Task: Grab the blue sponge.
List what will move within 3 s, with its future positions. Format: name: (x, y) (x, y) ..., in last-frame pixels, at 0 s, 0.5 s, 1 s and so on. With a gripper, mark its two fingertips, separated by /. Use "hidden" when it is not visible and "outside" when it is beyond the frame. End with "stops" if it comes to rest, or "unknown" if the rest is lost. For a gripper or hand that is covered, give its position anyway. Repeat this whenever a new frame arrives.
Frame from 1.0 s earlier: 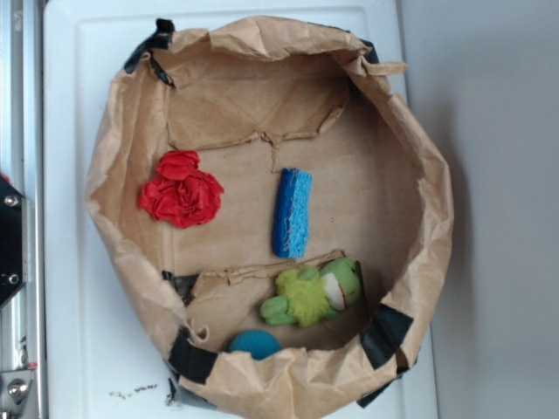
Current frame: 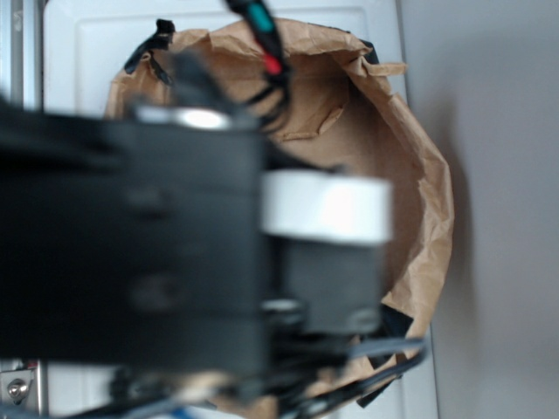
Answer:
robot gripper: (157, 240)/(293, 240) (301, 212)/(411, 213) (275, 200)/(376, 203) (242, 193)/(330, 200) (260, 205)/(335, 218) (273, 211)/(308, 219) (265, 216)/(303, 225)

